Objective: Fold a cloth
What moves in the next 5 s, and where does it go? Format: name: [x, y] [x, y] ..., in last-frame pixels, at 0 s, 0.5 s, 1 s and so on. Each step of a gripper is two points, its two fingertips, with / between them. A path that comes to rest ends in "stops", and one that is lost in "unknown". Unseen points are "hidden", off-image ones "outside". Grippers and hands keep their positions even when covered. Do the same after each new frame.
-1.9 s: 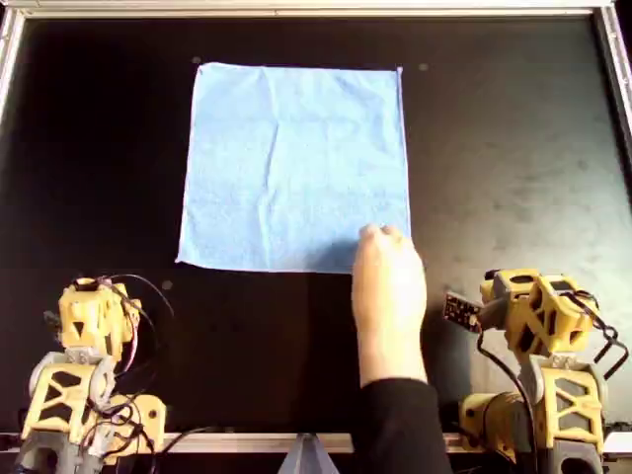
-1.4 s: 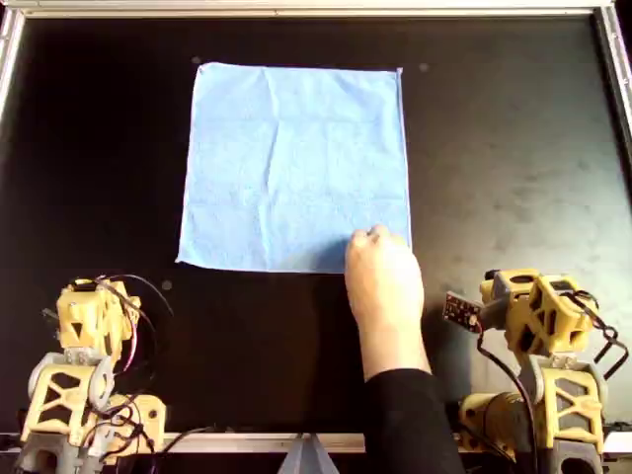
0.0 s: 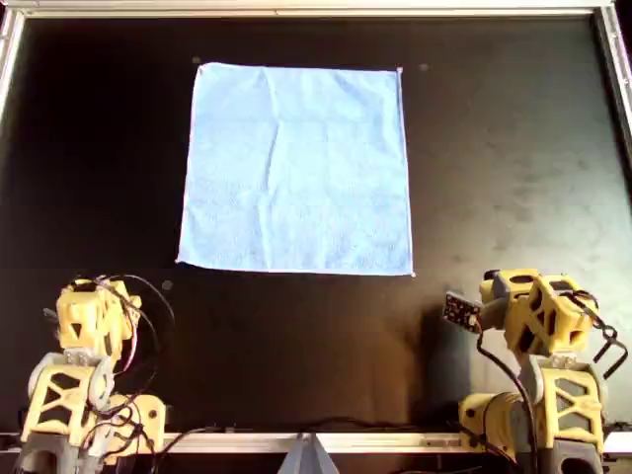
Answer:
left gripper: [120, 300]/[125, 303] [118, 280]/[125, 283] [135, 270]/[142, 272] [153, 290]/[164, 295] [166, 264]/[182, 278] [177, 250]/[193, 270] [182, 245]/[197, 266] [184, 243]/[197, 262] [185, 245]/[195, 258] [191, 247]/[195, 252] [200, 250]/[204, 255]
right gripper: [485, 276]/[493, 273] [471, 262]/[480, 256] [447, 263]/[455, 255] [421, 290]/[431, 283] [405, 282]/[414, 272] [404, 264]/[407, 251] [399, 260]/[399, 245] [394, 258]/[392, 243] [394, 253]/[395, 245] stops

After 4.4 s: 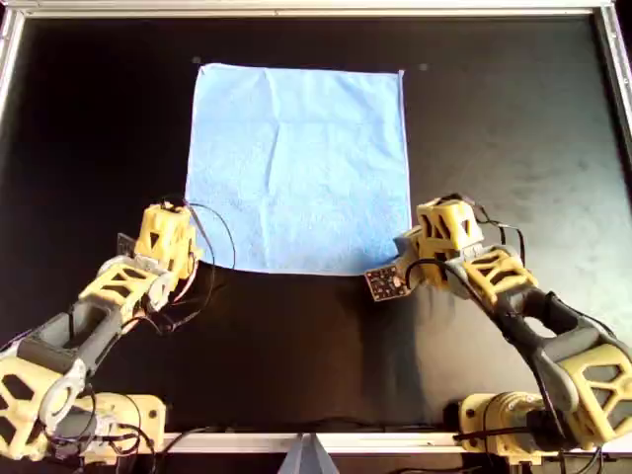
light blue cloth: [298, 173] [300, 175] [303, 181] [304, 195] [304, 190] [302, 171] [302, 160] [302, 148] [302, 138] stops
left gripper: [189, 246]/[193, 251] [199, 250]/[203, 255] [201, 256]/[205, 261] [193, 272]/[197, 277] [194, 258]/[198, 262] [200, 222]/[204, 227] [201, 186]/[205, 189] [202, 149]/[206, 152] [201, 119]/[206, 121] [197, 112]/[201, 114] [196, 110]/[200, 112]
right gripper: [396, 252]/[397, 246] [396, 252]/[397, 246] [400, 260]/[401, 254] [405, 273]/[406, 267] [407, 260]/[408, 254] [407, 210]/[409, 204] [399, 175]/[401, 170] [390, 140]/[393, 135] [384, 112]/[387, 107] [387, 107]/[390, 103] [386, 104]/[390, 99]

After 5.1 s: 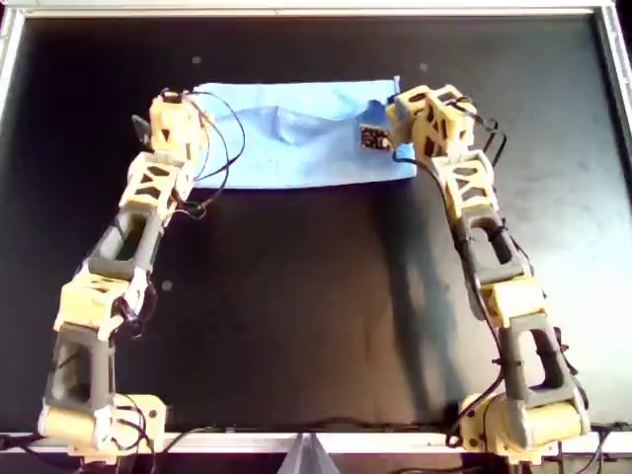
left gripper: [196, 110]/[200, 112] [196, 110]/[200, 112] [194, 109]/[202, 112] [174, 105]/[187, 111] [115, 127]/[129, 131] [66, 176]/[80, 178] [90, 211]/[104, 211] [125, 241]/[138, 238] [126, 245]/[140, 242] [137, 242]/[152, 242] [165, 214]/[179, 220]
right gripper: [386, 103]/[390, 98] [398, 94]/[403, 89] [394, 96]/[400, 88] [397, 93]/[405, 82] [439, 107]/[446, 89] [489, 169]/[497, 145] [495, 227]/[507, 212] [485, 241]/[494, 235] [475, 246]/[484, 239] [450, 241]/[457, 231] [420, 218]/[424, 204]

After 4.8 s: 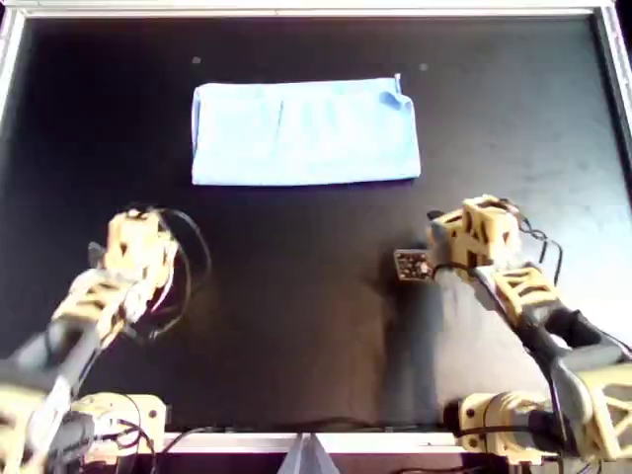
light blue cloth: [304, 132] [304, 132] [304, 132] [304, 132] [304, 132] [303, 131] [307, 145] [311, 163] [316, 182] [313, 205] [311, 211]
left gripper: [151, 232]/[166, 237] [185, 188]/[199, 196] [195, 173]/[209, 186] [201, 165]/[215, 181] [205, 169]/[212, 178] [208, 169]/[212, 174] [210, 183]/[214, 188] [213, 201]/[217, 206] [215, 219]/[219, 224] [208, 241]/[212, 246] [203, 244]/[211, 254]
right gripper: [428, 226]/[433, 212] [408, 205]/[412, 191] [404, 186]/[407, 170] [400, 170]/[402, 154] [399, 164]/[401, 156] [397, 157]/[399, 151] [401, 171]/[402, 165] [406, 191]/[408, 185] [412, 210]/[414, 204] [409, 240]/[411, 234] [408, 250]/[410, 238]

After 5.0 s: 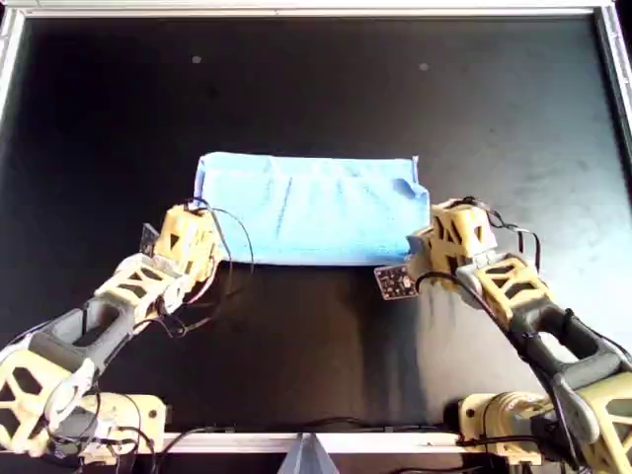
light blue cloth: [311, 211] [311, 214] [311, 215] [311, 215] [311, 215] [311, 215] [311, 215] [310, 215] [310, 214] [299, 210] [277, 206]
left gripper: [203, 244]/[211, 254] [178, 241]/[189, 244] [154, 238]/[168, 237] [140, 237]/[155, 235] [127, 236]/[141, 233] [118, 235]/[133, 232] stops
right gripper: [408, 250]/[410, 238] [421, 260]/[427, 246] [431, 269]/[440, 253] [427, 272]/[435, 256] [424, 274]/[430, 259] [416, 267]/[421, 251] [412, 259]/[415, 243] [408, 247]/[411, 236] [405, 237]/[407, 231] [379, 207]/[381, 201] [305, 192]/[308, 186]

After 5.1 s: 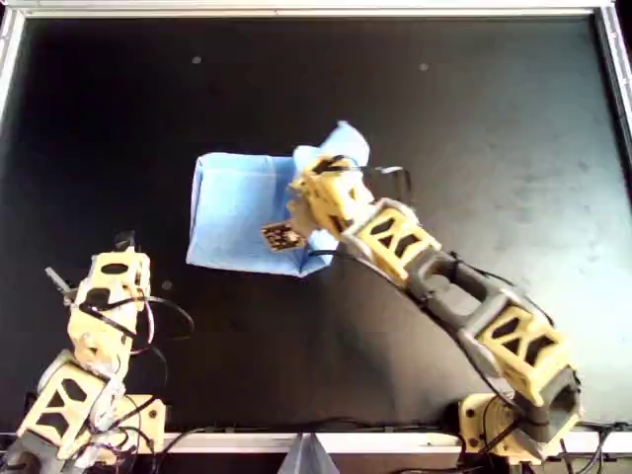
light blue cloth: [274, 205] [254, 209] stops
left gripper: [118, 235]/[133, 232] [118, 235]/[133, 232] [118, 235]/[133, 232] [118, 235]/[133, 232] [118, 235]/[133, 232] [119, 235]/[133, 232] [119, 235]/[134, 232] [117, 261]/[131, 261] [115, 291]/[128, 294] [117, 315]/[128, 320] [117, 315]/[128, 320]
right gripper: [289, 192]/[292, 186] [222, 221]/[225, 215] [217, 236]/[220, 230] [239, 228]/[245, 212] [329, 176]/[337, 158] [441, 177]/[450, 159] [493, 227]/[504, 217] [511, 241]/[523, 234] [511, 254]/[523, 249] [485, 290]/[494, 283] [487, 291]/[496, 284]

